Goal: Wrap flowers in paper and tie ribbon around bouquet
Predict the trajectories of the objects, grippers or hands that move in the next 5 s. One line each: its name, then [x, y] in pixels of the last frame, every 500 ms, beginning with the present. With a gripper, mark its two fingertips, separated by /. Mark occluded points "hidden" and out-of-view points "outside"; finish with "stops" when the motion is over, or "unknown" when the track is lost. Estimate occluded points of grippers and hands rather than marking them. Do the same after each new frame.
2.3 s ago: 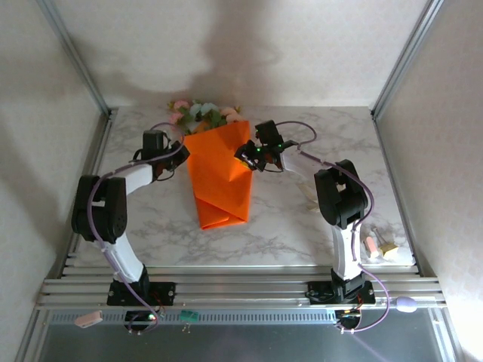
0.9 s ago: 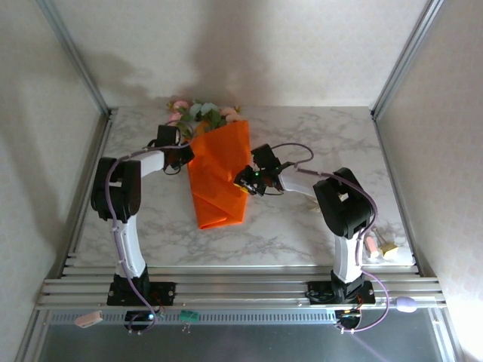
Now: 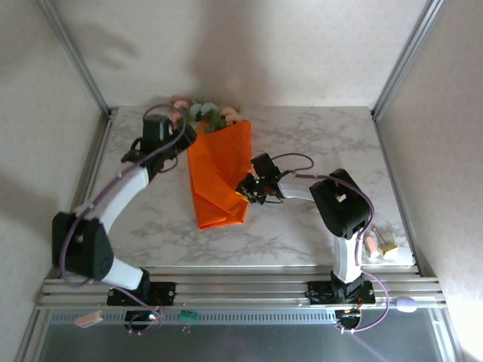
flower bouquet in orange paper: [215, 161] [215, 161] [216, 159] [215, 157] [213, 157] [212, 157] [207, 159] [204, 160] [202, 162] [200, 166] [199, 167]
robot's left gripper: [183, 142]/[193, 134] [224, 203]/[229, 197] [225, 202]/[230, 197] [228, 198]/[232, 194] [226, 200]/[230, 197] [225, 201]/[229, 198] [223, 202]/[227, 200] [222, 202]/[227, 199] [216, 209]/[221, 207] [196, 182]/[209, 175] [235, 168]/[248, 164]
robot's right gripper: [237, 193]/[241, 197] [237, 193]/[241, 197] [239, 169]/[243, 173] [238, 150]/[242, 155] [249, 142]/[253, 146] [234, 161]/[238, 165] [233, 144]/[238, 148] [238, 134]/[242, 138] [248, 138]/[252, 143] [244, 168]/[250, 172] [317, 170]/[322, 174]

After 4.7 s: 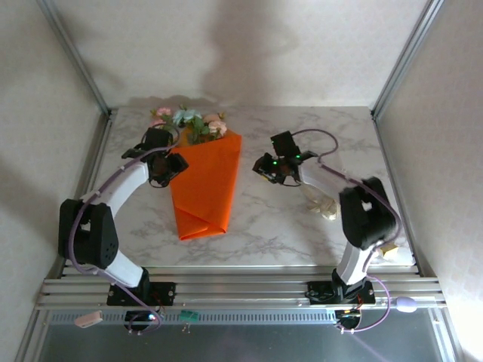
cream ribbon: [326, 198] [326, 198] [326, 198] [327, 198] [329, 197] [331, 198] [318, 189] [284, 158] [254, 138] [241, 157] [241, 159]
robot's left gripper: [172, 177]/[184, 168] [272, 185]/[285, 183] [281, 193]/[292, 192] [281, 190]/[292, 188] [287, 188]/[299, 185] [305, 196]/[318, 195] [319, 196]/[319, 196] [278, 138]/[278, 138] [162, 108]/[162, 108] [150, 133]/[150, 133] [146, 187]/[146, 187]
robot's right gripper: [256, 171]/[263, 175] [326, 180]/[333, 185] [320, 187]/[329, 189] [315, 188]/[322, 189] [318, 178]/[319, 178] [354, 173]/[354, 173] [356, 182]/[356, 182] [355, 153]/[356, 153] [368, 146]/[369, 146] [323, 163]/[323, 163] [315, 182]/[324, 187]

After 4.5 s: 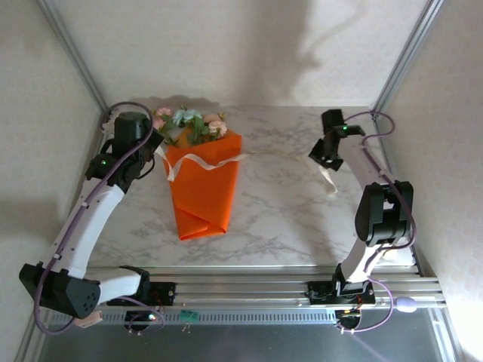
flower bouquet in orange paper: [199, 167] [199, 167] [199, 167] [199, 167] [199, 167] [199, 167] [199, 165] [199, 162] [200, 159] [206, 157] [213, 158]
cream ribbon: [241, 157] [241, 159] [240, 162] [262, 167] [258, 184] [249, 203] [247, 205] [246, 204] [245, 203] [238, 205] [228, 198]
robot's left gripper: [150, 133]/[150, 133] [146, 187]/[146, 187] [166, 165]/[166, 165] [273, 138]/[273, 138] [212, 142]/[212, 142] [181, 201]/[181, 201] [163, 218]/[163, 218] [160, 218]/[160, 218] [160, 227]/[160, 227] [143, 229]/[143, 229] [110, 165]/[110, 165]
robot's right gripper: [322, 163]/[322, 164] [314, 182]/[325, 187] [245, 167]/[259, 171] [238, 148]/[249, 157] [257, 145]/[268, 152] [232, 186]/[243, 192] [226, 187]/[236, 193] [226, 191]/[227, 192] [232, 166]/[232, 166] [239, 169]/[239, 170] [243, 169]/[243, 169]

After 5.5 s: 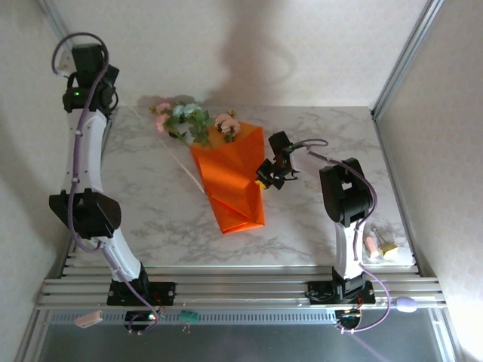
cream ribbon: [213, 177] [222, 179] [235, 186] [230, 189] [226, 190] [226, 190] [226, 189] [226, 187] [226, 185] [228, 181] [231, 176]
robot's left gripper: [101, 75]/[101, 75] [141, 105]/[141, 105] [141, 169]/[141, 168] [123, 163]/[136, 142] [170, 178]/[175, 159] [166, 173]/[173, 162] [166, 171]/[166, 171] [162, 167]/[162, 167] [152, 167]/[152, 167] [166, 152]/[166, 152] [223, 151]/[223, 151]
robot's right gripper: [258, 185]/[258, 186] [258, 178]/[266, 187] [283, 163]/[293, 171] [316, 170]/[324, 179] [321, 187]/[328, 196] [320, 179]/[328, 189] [315, 171]/[317, 182] [311, 172]/[311, 183] [318, 162]/[318, 163] [293, 149]/[293, 149] [275, 155]/[276, 155]

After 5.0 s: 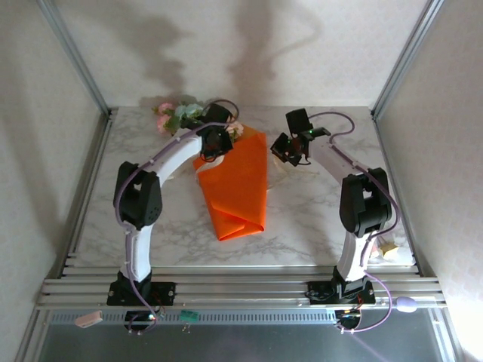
robot's left gripper: [223, 151]/[223, 151] [244, 173]/[252, 172] [199, 155]/[212, 147] [231, 172]/[242, 165] [234, 177]/[234, 177] [234, 166]/[234, 166] [236, 164]/[236, 164] [246, 159]/[246, 159] [228, 142]/[242, 135] [172, 180]/[179, 164] [199, 150]/[203, 140]
robot's right gripper: [275, 155]/[276, 155] [277, 171]/[277, 171] [267, 180]/[267, 180] [263, 178]/[263, 178] [249, 175]/[249, 175] [240, 167]/[240, 167] [234, 162]/[234, 162] [238, 177]/[238, 177] [240, 175]/[248, 178] [272, 169]/[280, 176] [271, 169]/[278, 178]

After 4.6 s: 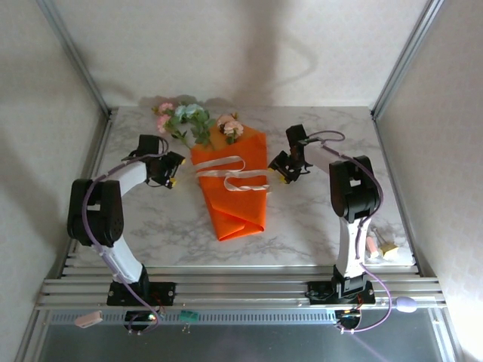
robot's left gripper: [176, 179]/[182, 164] [210, 142]/[214, 136] [233, 157]/[244, 157] [237, 165]/[244, 164] [222, 152]/[222, 152] [220, 154]/[220, 154] [227, 159]/[227, 159] [228, 170]/[231, 167] [226, 170]/[232, 166] [229, 169]/[237, 165] [231, 167]/[239, 164]
robot's right gripper: [272, 171]/[280, 179] [270, 168]/[276, 176] [258, 167]/[264, 174] [250, 169]/[255, 177] [240, 174]/[244, 182] [233, 174]/[233, 175] [233, 173]/[233, 173] [235, 166]/[235, 167] [232, 161]/[233, 162] [228, 155]/[228, 155] [226, 154]/[226, 154]

